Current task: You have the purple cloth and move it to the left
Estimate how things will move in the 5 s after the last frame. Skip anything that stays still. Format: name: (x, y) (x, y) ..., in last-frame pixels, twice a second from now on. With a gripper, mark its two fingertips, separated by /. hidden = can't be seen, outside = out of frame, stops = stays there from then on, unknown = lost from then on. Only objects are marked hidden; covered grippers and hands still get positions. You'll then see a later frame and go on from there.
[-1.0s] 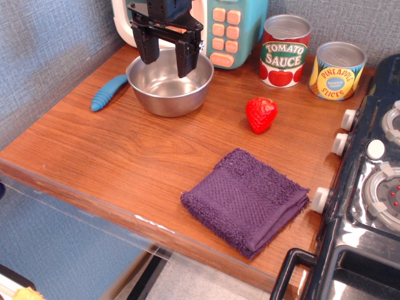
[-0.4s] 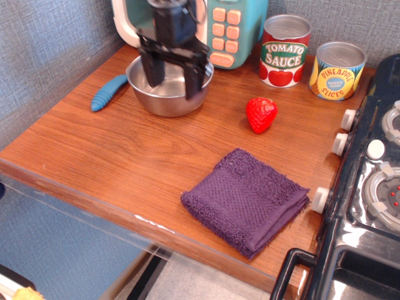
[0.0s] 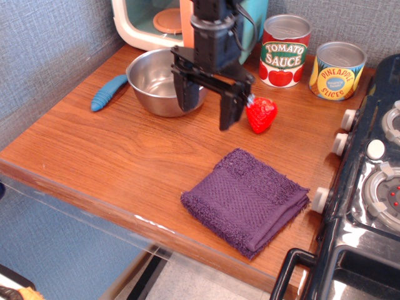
purple cloth: (245, 201) (245, 201) (248, 202) (250, 202) (249, 196) (239, 183) (198, 168) (128, 158) (99, 162) stops
black robot gripper: (188, 111)/(226, 129) (195, 168)/(233, 192) (201, 182)/(238, 210) (203, 185)/(240, 212) (202, 180)/(240, 207) (193, 171)/(230, 195) (152, 162)/(191, 181) (83, 156)/(121, 169) (51, 163)/(88, 175) (73, 132)/(109, 145) (92, 112)/(129, 124)

